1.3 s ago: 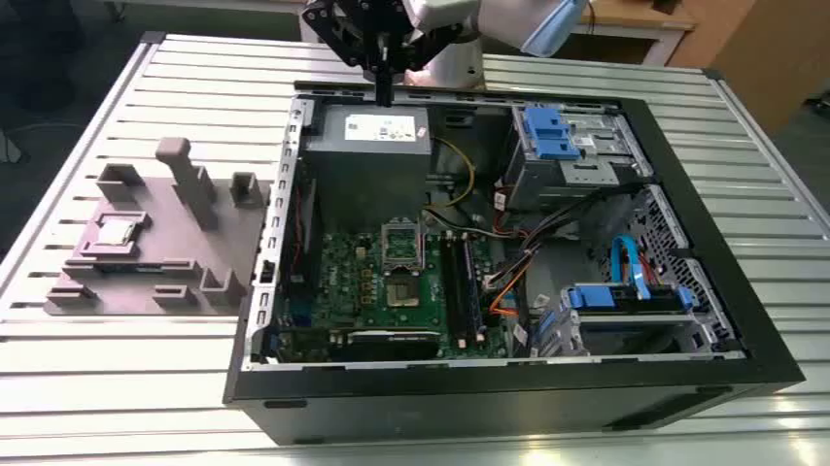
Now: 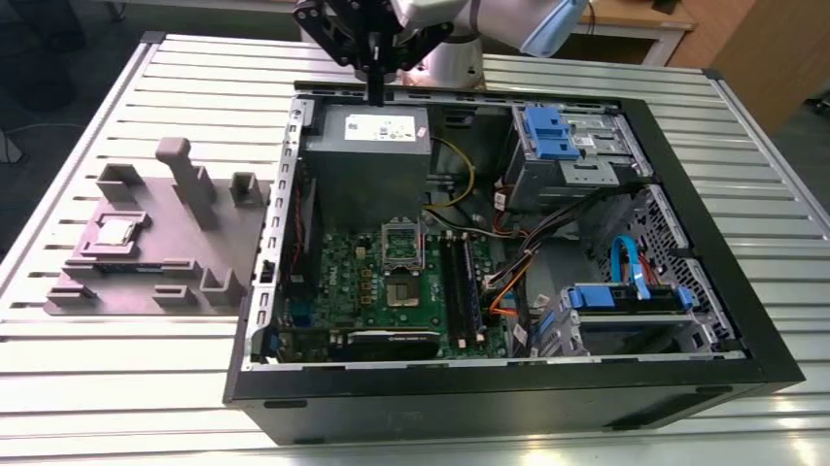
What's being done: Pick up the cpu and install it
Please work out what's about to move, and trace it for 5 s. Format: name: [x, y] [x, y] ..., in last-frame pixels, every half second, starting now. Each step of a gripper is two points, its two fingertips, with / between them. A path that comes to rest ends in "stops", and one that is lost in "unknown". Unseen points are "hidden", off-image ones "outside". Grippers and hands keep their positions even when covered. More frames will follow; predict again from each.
gripper: [377, 104]/[377, 104] [375, 104]/[375, 104] [374, 104]/[374, 104] [371, 104]/[370, 104] [367, 105]/[367, 105] [363, 106]/[363, 106] [360, 106]/[359, 106] [357, 106]/[357, 106] [354, 106]/[353, 106] stops

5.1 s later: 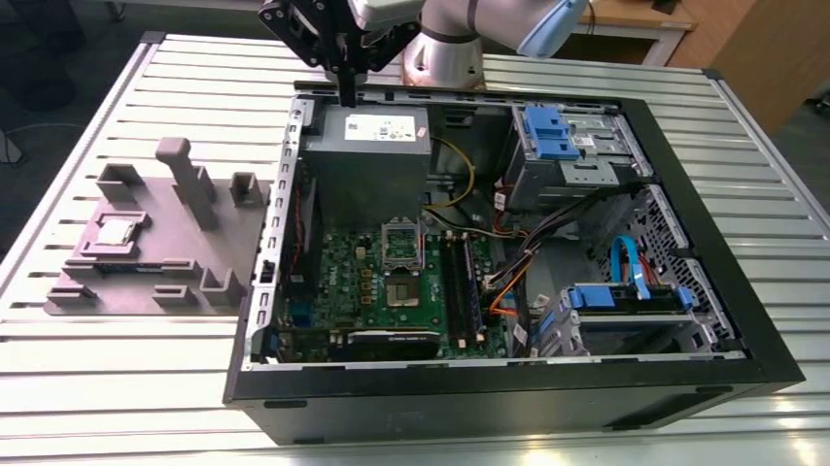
gripper: [350, 106]/[350, 106] [349, 106]/[349, 106] [348, 106]/[347, 105] [343, 105]/[342, 105] [340, 105]/[339, 105] [335, 105]/[335, 105] [334, 105]/[334, 105] [334, 105]/[333, 105] [330, 105]/[330, 105] [329, 105]/[328, 105] [306, 105]/[305, 105]

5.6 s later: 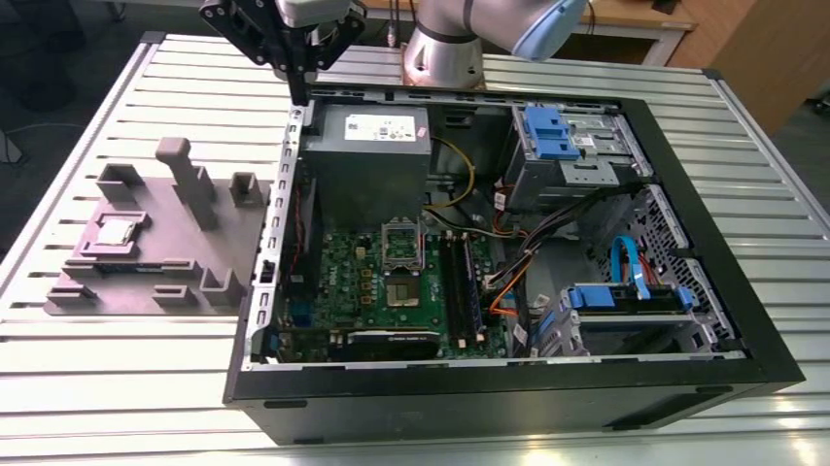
gripper: [304, 105]/[303, 105] [302, 105]/[301, 105] [300, 105]/[299, 105] [299, 105]/[298, 105] [298, 105]/[297, 105] [296, 105]/[296, 105] [289, 105]/[288, 105] [286, 105]/[286, 105] stops

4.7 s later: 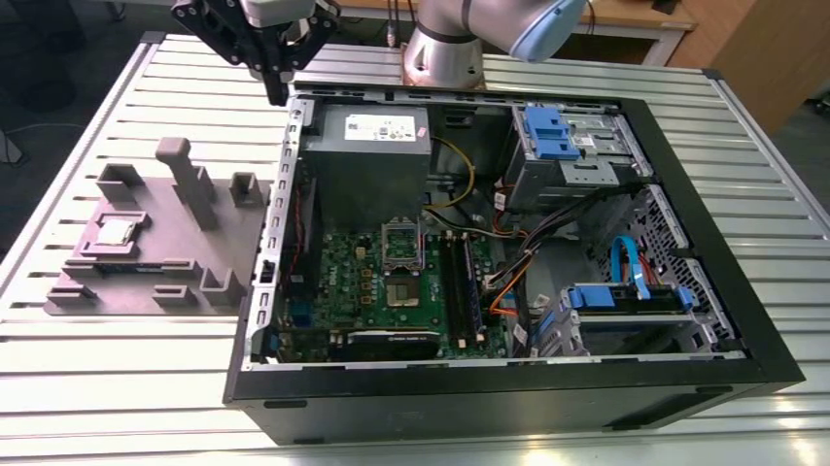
gripper: [281, 105]/[281, 105] [280, 105]/[280, 105] [277, 106]/[276, 106] [271, 107]/[271, 107] [268, 107]/[268, 107] [267, 107]/[266, 107] stops

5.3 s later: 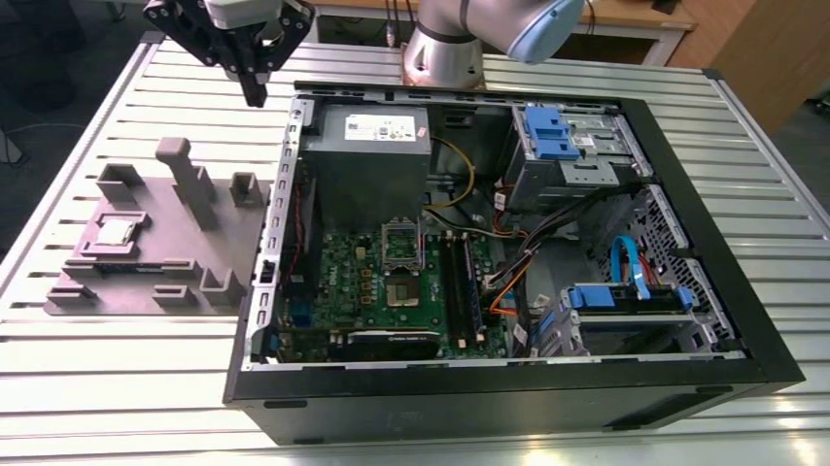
gripper: [259, 107]/[258, 107] [253, 106]/[253, 106] [238, 106]/[237, 106] [218, 106]/[218, 106] [213, 106]/[212, 106] [213, 106]/[212, 106] [210, 106]/[209, 106] [207, 105]/[206, 105] stops

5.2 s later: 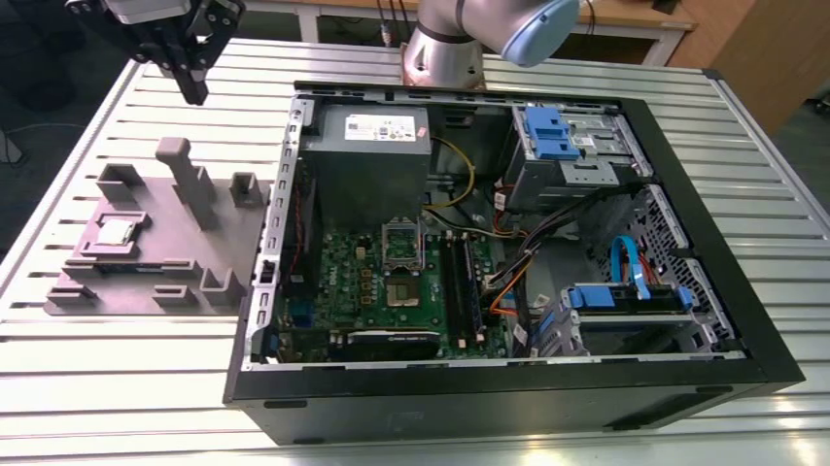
gripper: [200, 105]/[199, 105] [198, 105]/[197, 105] [195, 105]/[195, 105] [193, 105]/[193, 105] [192, 105]/[191, 105] [190, 105]/[189, 105] [188, 105]/[187, 105] stops

